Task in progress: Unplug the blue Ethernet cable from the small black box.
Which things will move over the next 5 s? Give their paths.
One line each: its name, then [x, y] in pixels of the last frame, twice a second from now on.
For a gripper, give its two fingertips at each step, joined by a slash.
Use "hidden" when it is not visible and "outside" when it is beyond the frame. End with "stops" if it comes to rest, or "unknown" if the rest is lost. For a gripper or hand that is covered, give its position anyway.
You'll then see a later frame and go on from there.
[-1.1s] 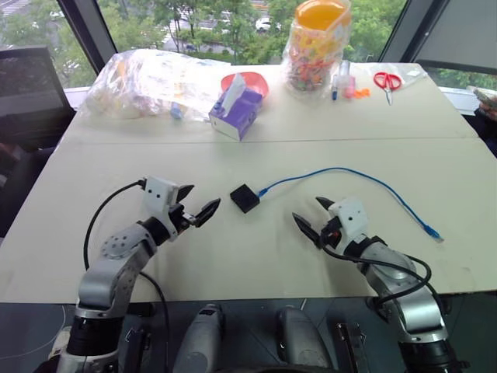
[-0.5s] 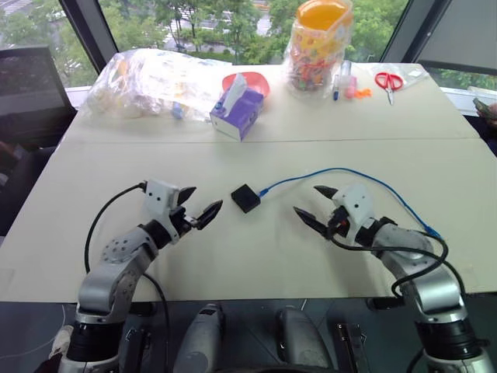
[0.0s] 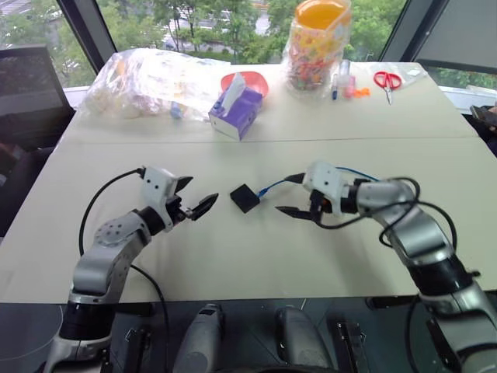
small black box: [245, 198] [244, 198] [241, 199] [237, 192] [237, 169] [231, 166] [230, 170] [227, 172] [222, 175] [219, 177] [217, 179]
blue Ethernet cable: [357, 174] [357, 174] [353, 173] [349, 172] [347, 173] [344, 177] [342, 179] [341, 180] [339, 182] stops
left gripper: [193, 177]/[219, 194] [189, 174]/[216, 190] [176, 170]/[204, 186] [180, 167]/[207, 181] [210, 171]/[232, 185] [220, 169]/[237, 185] [231, 168]/[241, 179] [230, 171]/[237, 180] [225, 174]/[232, 184] [223, 175]/[230, 186] [221, 177]/[227, 187]
right gripper: [283, 179]/[275, 207] [256, 175]/[263, 202] [253, 180]/[264, 200] [256, 184]/[260, 189] [257, 163]/[258, 169] [253, 159]/[255, 167] [251, 162]/[253, 172] [247, 165]/[249, 183] [239, 171]/[242, 199] [232, 168]/[230, 196] [233, 172]/[233, 193]

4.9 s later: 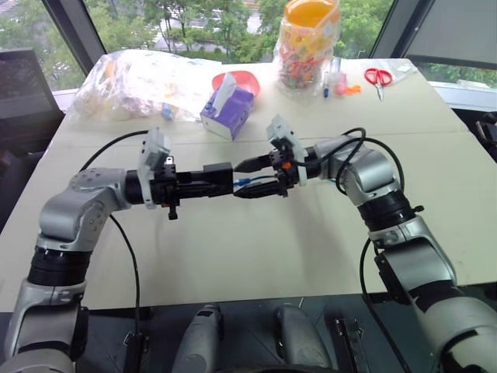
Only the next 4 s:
small black box: [218, 179] [214, 179] [214, 181] [215, 180] [217, 180] [216, 181] [222, 179] [228, 177] [234, 176]
blue Ethernet cable: [336, 183] [332, 183] [332, 183] [332, 183] [334, 184] [333, 184] [340, 179] [346, 174] [349, 170]
left gripper: [222, 176]/[228, 187] [218, 177]/[224, 187] [217, 180]/[223, 190] [219, 178]/[224, 188] [221, 179]/[226, 189] [220, 180]/[225, 190] [224, 177]/[230, 187] [228, 175]/[235, 183] [233, 175]/[241, 183]
right gripper: [232, 170]/[233, 194] [238, 180]/[235, 188] [236, 176]/[237, 194] [231, 178]/[233, 196] [231, 178]/[232, 194] [232, 183]/[232, 190] [257, 160]/[249, 171] [281, 137]/[266, 151] [301, 130]/[281, 146]

